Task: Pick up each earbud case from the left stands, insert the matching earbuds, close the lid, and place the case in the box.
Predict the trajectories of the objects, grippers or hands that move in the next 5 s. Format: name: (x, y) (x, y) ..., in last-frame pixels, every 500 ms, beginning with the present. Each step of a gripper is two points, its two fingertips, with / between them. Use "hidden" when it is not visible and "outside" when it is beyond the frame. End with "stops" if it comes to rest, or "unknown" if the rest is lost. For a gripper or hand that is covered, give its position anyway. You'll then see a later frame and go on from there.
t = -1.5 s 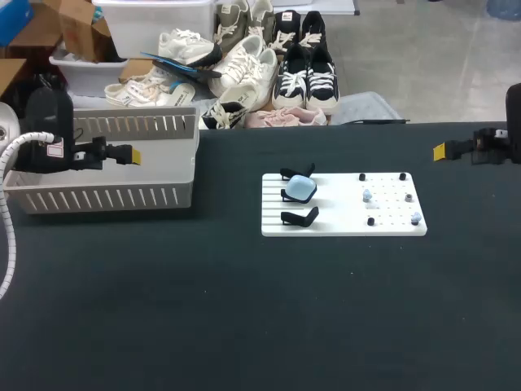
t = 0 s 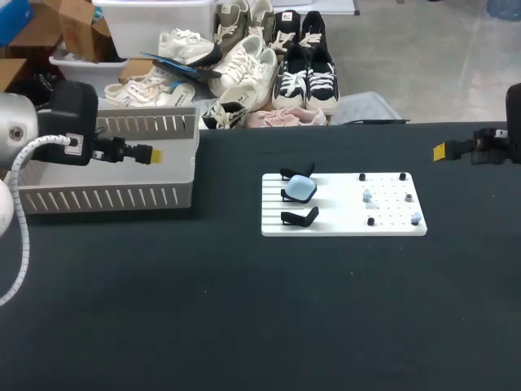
robot's left gripper: (124, 151)/(158, 157) (164, 137)/(184, 163) (196, 128)/(206, 162) (221, 135)/(226, 169) (247, 146)/(251, 179) (269, 158)/(273, 189) (283, 166)/(287, 197) (287, 170)/(291, 200) (291, 173)/(296, 203) (291, 175)/(297, 202) (293, 177)/(298, 203)

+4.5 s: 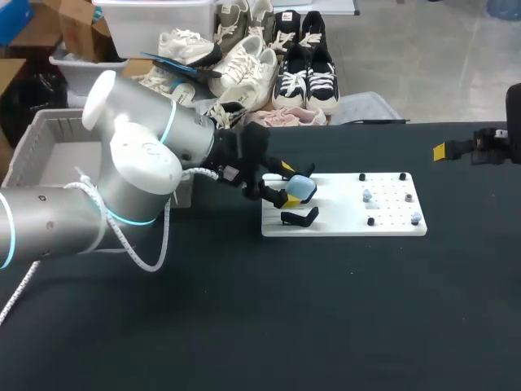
light blue earbud case: (300, 188) (300, 188) (301, 188) (301, 187) (301, 187) (301, 187) (301, 187) (300, 183) (308, 169) (321, 156) (340, 151)
robot's left gripper: (291, 175)/(297, 202) (293, 177)/(298, 203) (294, 181)/(298, 200) (295, 183)/(298, 199) (295, 183)/(298, 198) (297, 186)/(299, 197) (297, 187)/(299, 196) (297, 185)/(299, 193) (298, 169)/(300, 178) (316, 156)/(319, 164) (337, 151)/(340, 161)
robot's right gripper: (437, 155)/(472, 158) (437, 155)/(472, 158) (437, 155)/(472, 158) (437, 155)/(472, 158) (437, 155)/(472, 158) (437, 155)/(472, 158) (437, 155)/(472, 158) (437, 155)/(472, 158) (437, 155)/(472, 158) (416, 173)/(450, 173) (371, 170)/(403, 167)

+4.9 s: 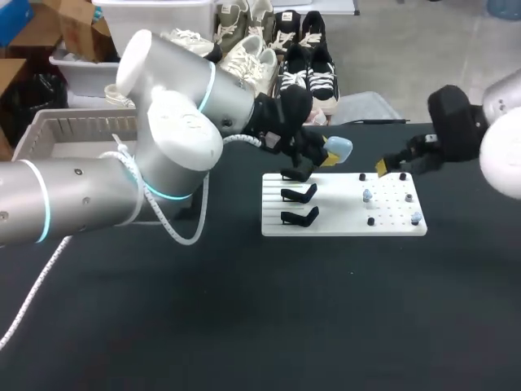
light blue earbud case: (338, 150) (346, 153) (344, 155) (341, 155) (338, 156) (334, 152) (327, 156) (323, 156) (322, 160) stops
robot's left gripper: (333, 150)/(336, 160) (342, 153)/(345, 162) (340, 156)/(343, 165) (338, 160)/(341, 169) (335, 159)/(337, 168) (332, 155)/(334, 165) (327, 158)/(329, 168) (323, 159)/(325, 169) (322, 164)/(324, 174) stops
robot's right gripper: (379, 172)/(412, 169) (354, 164)/(384, 160) (353, 161)/(383, 156) (353, 156)/(383, 151) (364, 147)/(396, 142) (372, 162)/(409, 157) (376, 171)/(416, 167) (376, 171)/(418, 166) (376, 171)/(419, 166) (377, 173)/(419, 167) (383, 189)/(426, 179)

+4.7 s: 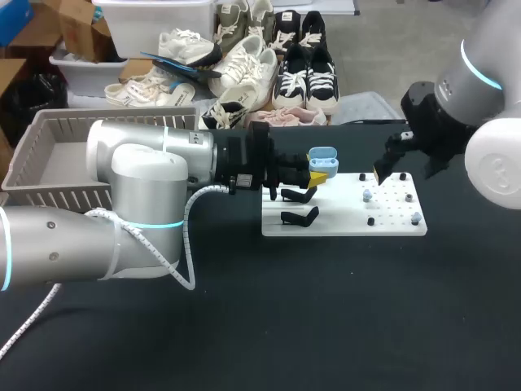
robot's right gripper: (381, 180)/(423, 174) (380, 198)/(425, 187) (386, 213)/(433, 201) (392, 220)/(438, 207) (398, 223)/(442, 207) (396, 229)/(440, 214) (406, 226)/(434, 217) (408, 225)/(430, 217) (408, 223)/(427, 217) (410, 223)/(427, 217) (413, 222)/(427, 218)

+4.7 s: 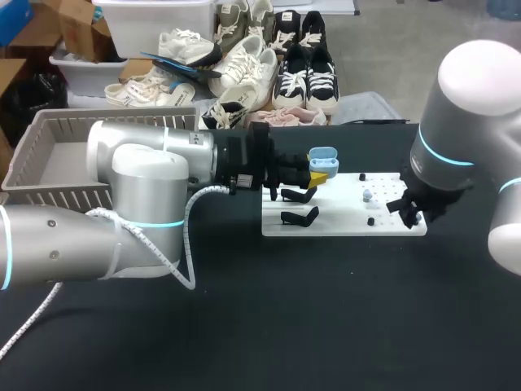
light blue earbud: (416, 218) (417, 218) (418, 218) (419, 216) (415, 213) (413, 212) (413, 212) (418, 206) (414, 191) (395, 168) (370, 157)
robot's right gripper: (411, 223)/(427, 218) (413, 222)/(427, 218) (415, 221)/(424, 218) (416, 219)/(423, 216) (409, 217)/(416, 214) (409, 215)/(416, 212) (409, 215)/(416, 212) (416, 208)/(423, 206) (414, 193)/(423, 193) (396, 169)/(405, 170) (368, 160)/(376, 162)

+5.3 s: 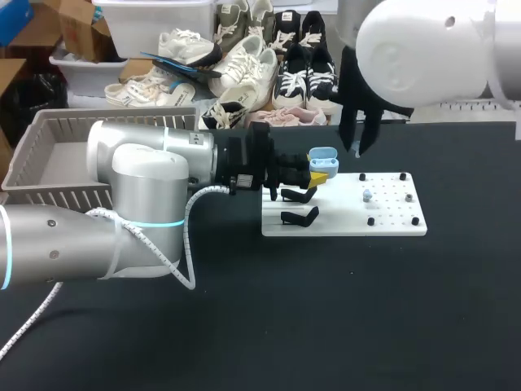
light blue earbud: (356, 148) (339, 145) (334, 142) (329, 150) (331, 152) (327, 156) stops
robot's right gripper: (352, 148)/(361, 151) (337, 145)/(345, 147) (332, 141)/(340, 143) (328, 148)/(336, 150) (330, 150)/(338, 152) (326, 155)/(334, 157) stops

